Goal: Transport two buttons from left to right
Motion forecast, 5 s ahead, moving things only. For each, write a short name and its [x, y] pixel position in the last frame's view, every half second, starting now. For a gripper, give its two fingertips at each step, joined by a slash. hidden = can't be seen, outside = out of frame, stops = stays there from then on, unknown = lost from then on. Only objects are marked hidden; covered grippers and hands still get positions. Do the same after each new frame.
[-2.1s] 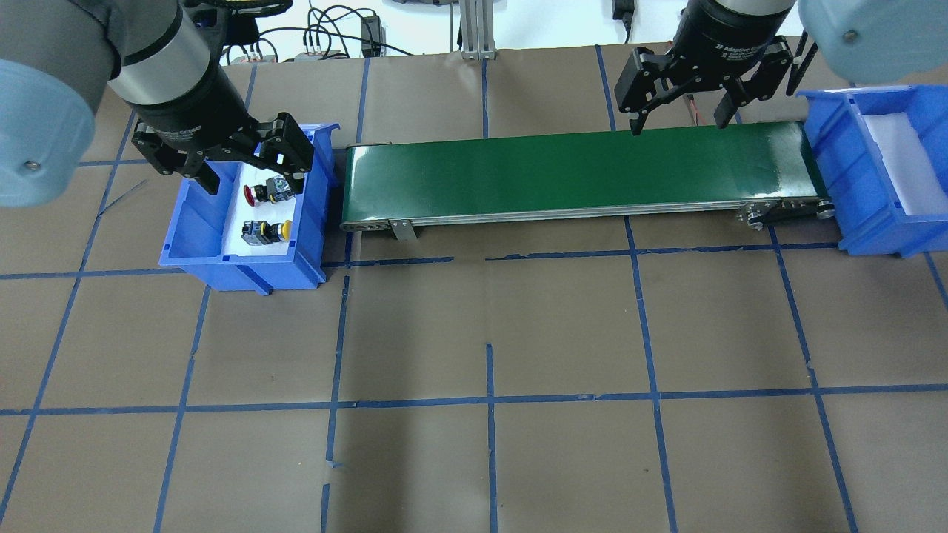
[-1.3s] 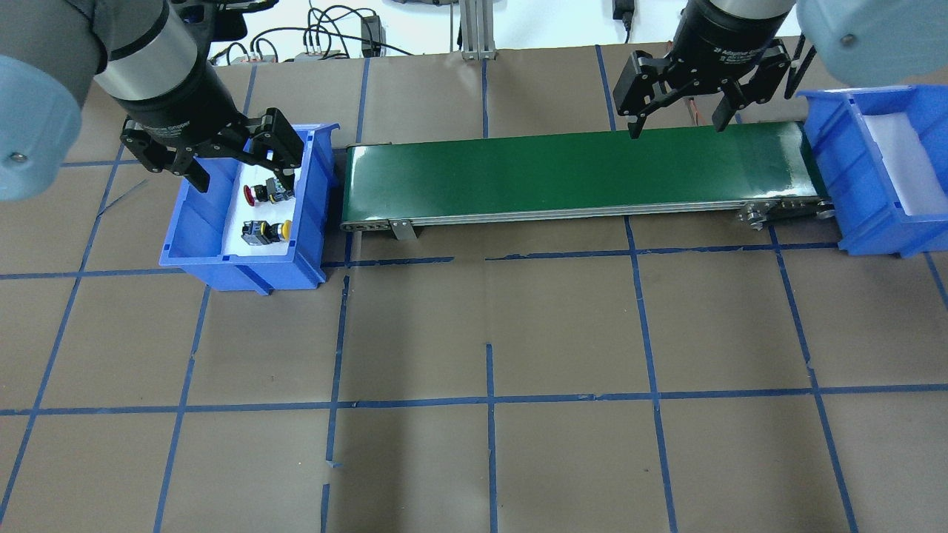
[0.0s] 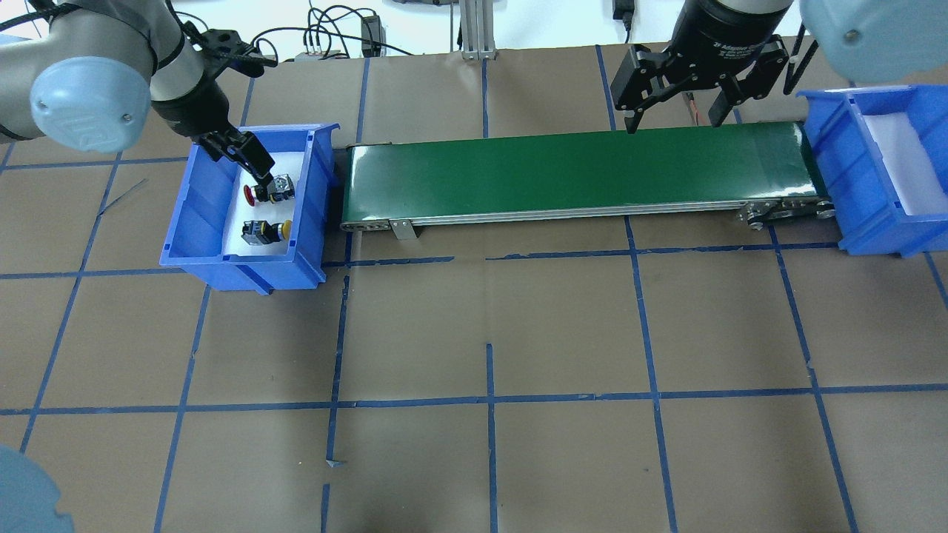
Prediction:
yellow push button: [265, 231] [265, 231] [265, 231] [265, 231] [253, 210] [233, 177] [289, 158] [373, 161] [402, 165] [425, 170] [432, 173]
robot's left gripper: [225, 158]/[266, 184] [251, 169]/[272, 205] [249, 195]/[261, 230] [257, 213]/[267, 245] [260, 218]/[265, 232] [229, 176]/[237, 189] [284, 159]/[302, 166] [377, 158]/[396, 159] [413, 165]/[432, 166] [411, 167]/[435, 168] [356, 146]/[412, 149]

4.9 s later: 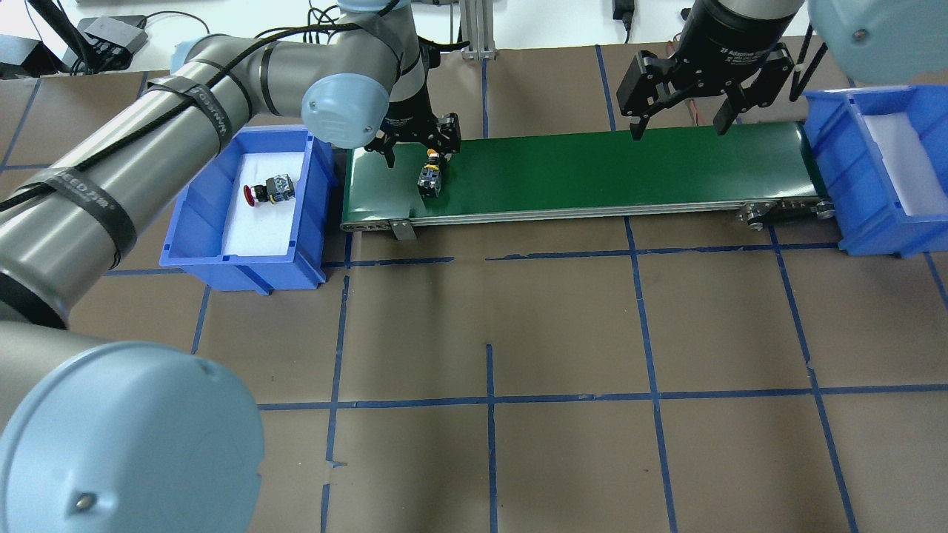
yellow push button: [431, 173] [439, 172] [448, 171] [457, 170] [465, 170] [472, 169] [475, 169] [487, 169] [494, 167] [500, 167] [508, 167]
red push button: [268, 191] [268, 191] [268, 191] [268, 191] [268, 187] [268, 181] [267, 176] [279, 147] [369, 163] [388, 164] [392, 173]
robot's left gripper: [368, 150]/[423, 152] [267, 130]/[316, 147] [240, 131]/[259, 166] [255, 148]/[259, 184] [261, 176]/[265, 207] [264, 189]/[268, 204] [237, 155]/[251, 166] [281, 151]/[304, 157] [371, 169]/[394, 170] [381, 168]/[403, 168] [378, 175]/[411, 175]

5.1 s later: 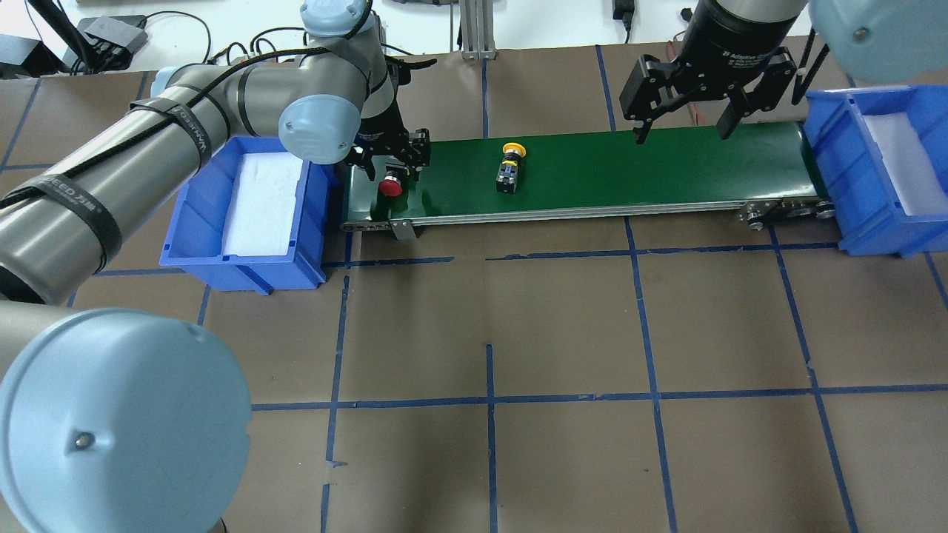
yellow push button: [510, 167] [515, 167] [520, 166] [531, 166] [538, 166] [544, 165] [551, 164] [559, 164] [566, 164] [574, 163] [580, 163]
red push button: [393, 175] [399, 172] [406, 170] [416, 170] [423, 170] [429, 170] [436, 169] [443, 169] [450, 169] [458, 169] [464, 168]
robot's left gripper: [375, 174]/[413, 174] [347, 154]/[405, 154] [284, 185]/[358, 184] [271, 173]/[347, 171] [259, 182]/[338, 179] [256, 181]/[335, 179] [230, 178]/[308, 172] stops
robot's right gripper: [641, 138]/[718, 133] [642, 137]/[719, 132] [643, 137]/[720, 132] [641, 137]/[718, 131] [639, 137]/[716, 132] [640, 138]/[717, 133] [644, 137]/[721, 132] [644, 140]/[722, 136] [647, 136]/[725, 132] [650, 138]/[727, 135] [664, 136]/[741, 135]

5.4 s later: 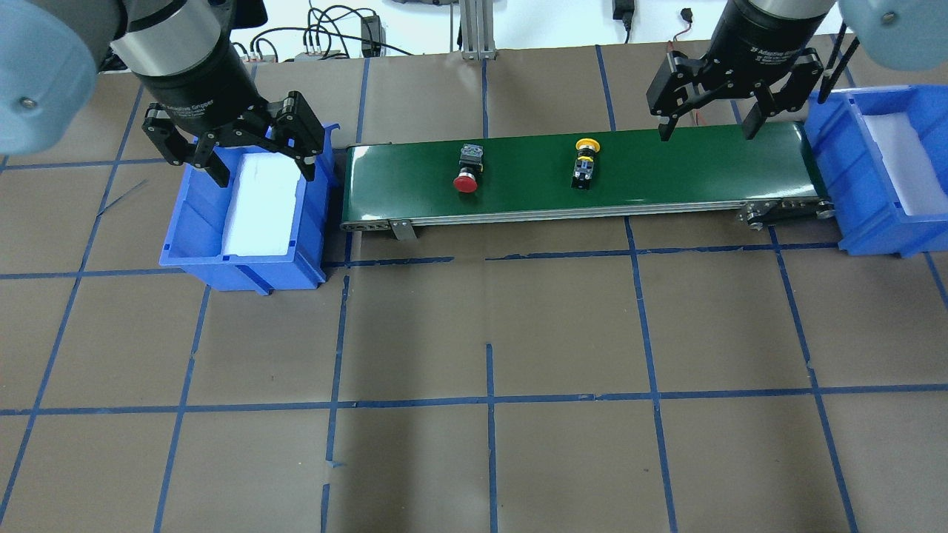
yellow push button: [585, 163] [592, 162] [599, 162] [606, 161] [614, 161] [621, 161] [629, 159] [638, 153] [695, 132] [799, 119] [922, 121]
red push button: [468, 167] [475, 167] [482, 167] [489, 167] [497, 166] [503, 166] [511, 165] [518, 165] [525, 164] [533, 164] [540, 164]
robot's right gripper: [666, 135]/[743, 134] [650, 135]/[719, 133] [626, 140]/[685, 139] [614, 155]/[669, 157] [611, 155]/[665, 159] [607, 158]/[660, 162] [611, 163]/[652, 165] [627, 160]/[645, 161] [659, 131]/[679, 131] [805, 112]/[825, 110] [931, 124]/outside

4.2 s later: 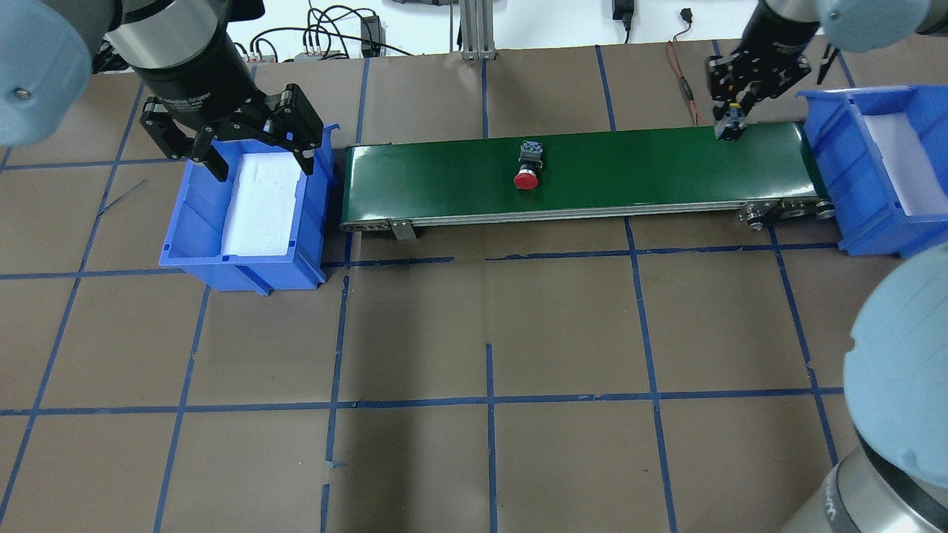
yellow push button: [732, 118] [855, 120] [941, 126] [932, 145] [918, 160] hidden hidden hidden hidden hidden hidden
red push button: [529, 164] [536, 164] [543, 164] [549, 163] [556, 163] [565, 163] [573, 162] [581, 161] [587, 161] [593, 161] [600, 161]
robot's right gripper: [722, 114]/[743, 114] [873, 115]/[894, 113] outside [937, 146]/outside [937, 141]/outside [913, 107]/outside [785, 90]/[843, 74] [682, 114]/[740, 103] [619, 122]/[674, 115] [595, 135]/[649, 133] [595, 143]/[642, 144]

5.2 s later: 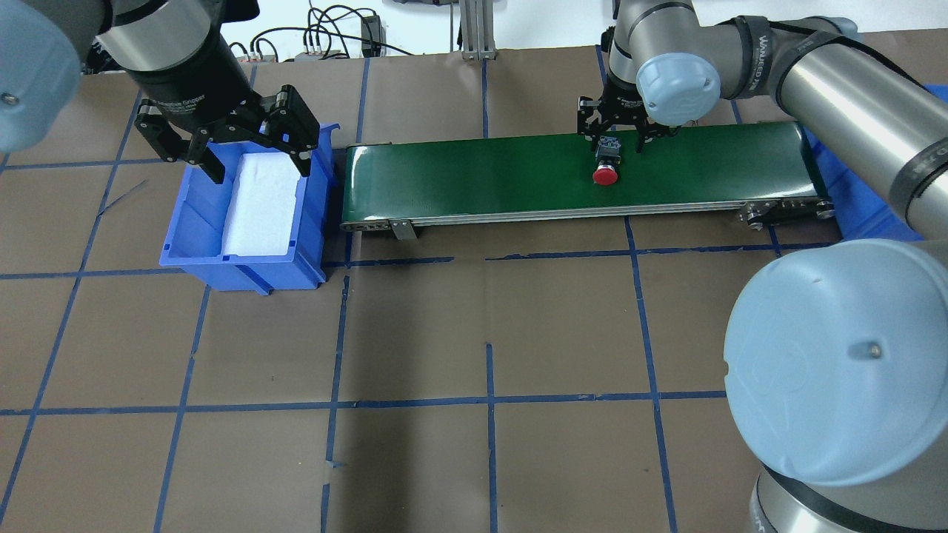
red push button: [607, 161] [612, 159] [642, 116] [783, 102] [934, 102] [917, 125] [899, 142] [889, 148] stops
robot's right gripper: [597, 146]/[640, 147] [609, 139]/[632, 140] [638, 102]/[662, 101] [770, 82]/[796, 78] [924, 85]/outside [914, 110]/[938, 104] [891, 129]/[912, 125] [886, 130]/[919, 123] [896, 103]/[947, 92] [833, 82]/[892, 72] [690, 103]/[766, 92]

